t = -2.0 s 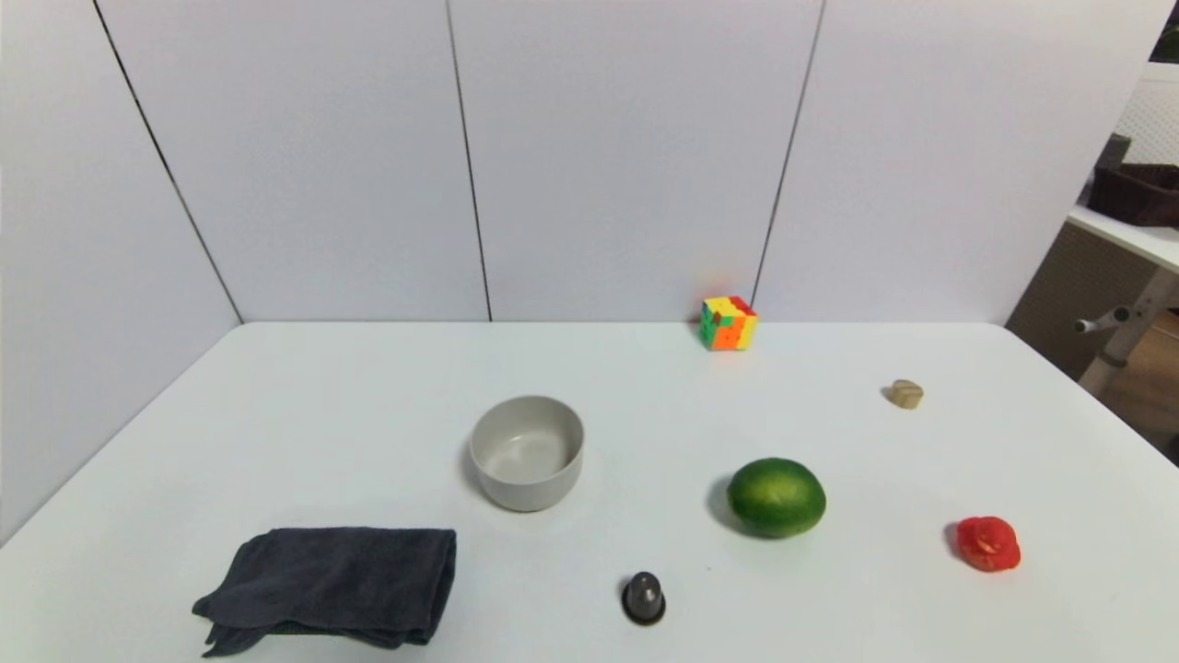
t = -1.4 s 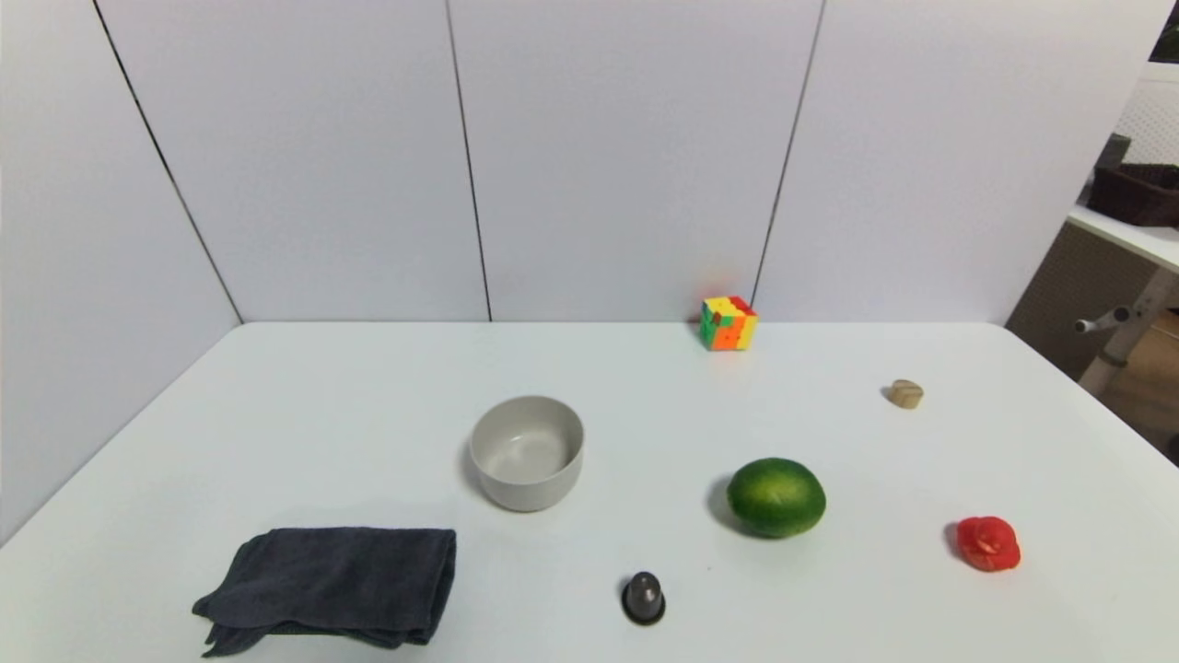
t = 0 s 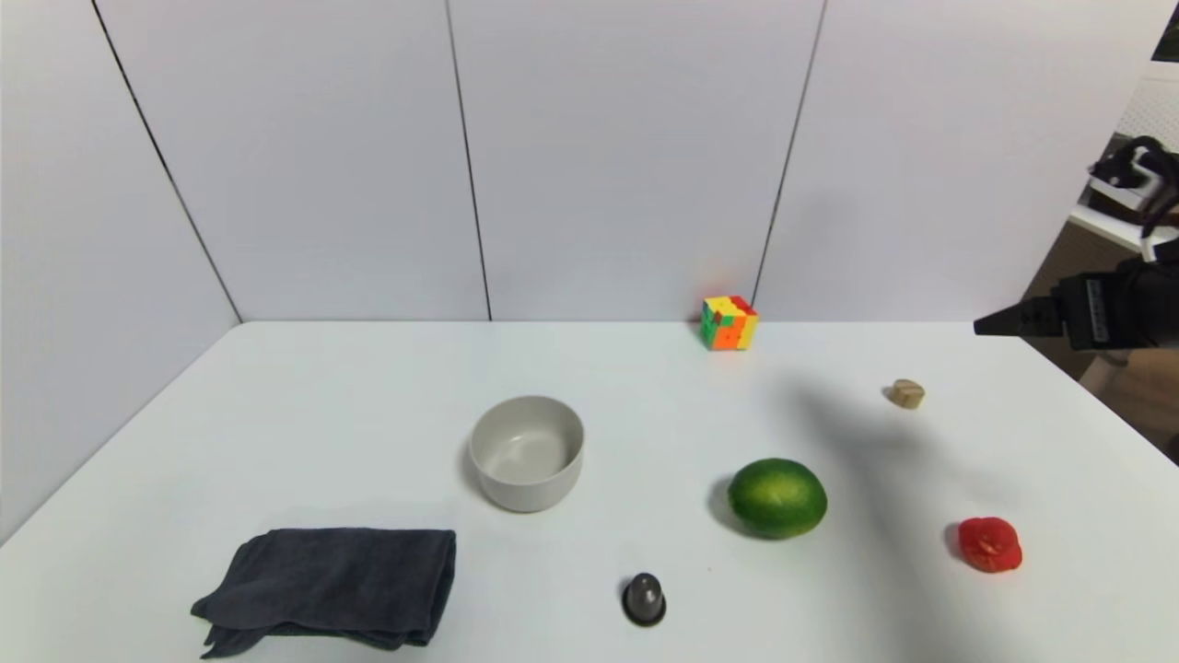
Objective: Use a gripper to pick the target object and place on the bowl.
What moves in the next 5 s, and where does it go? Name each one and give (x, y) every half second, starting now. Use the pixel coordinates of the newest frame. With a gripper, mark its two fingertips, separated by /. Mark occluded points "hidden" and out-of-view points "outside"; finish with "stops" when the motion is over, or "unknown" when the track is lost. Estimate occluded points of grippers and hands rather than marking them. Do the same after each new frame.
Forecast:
small round wooden piece: (906, 394) (906, 394) (906, 394) (906, 394) (906, 394) (906, 394) (905, 394) (900, 390) (879, 380) (781, 383) (667, 392)
robot's right gripper: (979, 317)/(1084, 309) (922, 342)/(1011, 336) (879, 366)/(957, 362) (861, 383)/(935, 379) (856, 384)/(929, 379) (858, 386)/(926, 381) (886, 386)/(907, 384) (892, 378)/(911, 376) (866, 372)/(886, 368) (765, 379)/(782, 370) (648, 387)/(664, 375)

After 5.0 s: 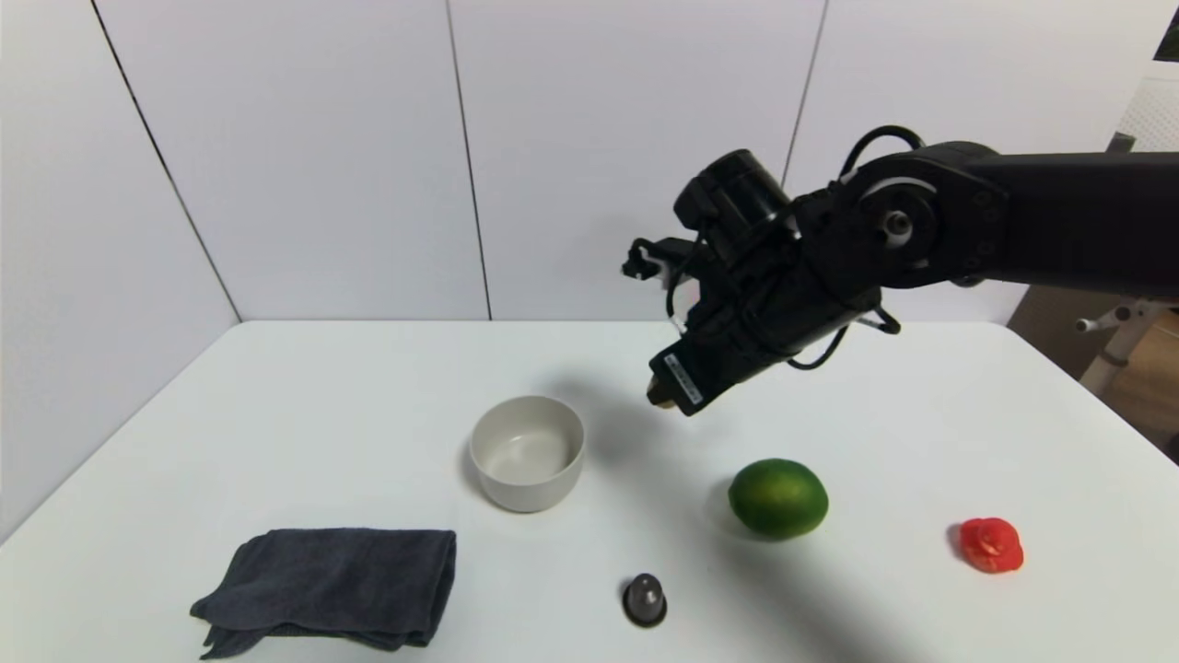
small round wooden piece: (667, 392) (570, 417) (537, 433) (520, 448) (503, 462) stops
robot's right gripper: (648, 387)/(664, 375) (556, 406)/(573, 390) (501, 434)/(518, 417) (484, 458)/(529, 413) (535, 386)/(594, 343) (723, 297)/(791, 274) (961, 310)/(1063, 296) (1148, 461)/outside outside (1167, 645)/outside outside

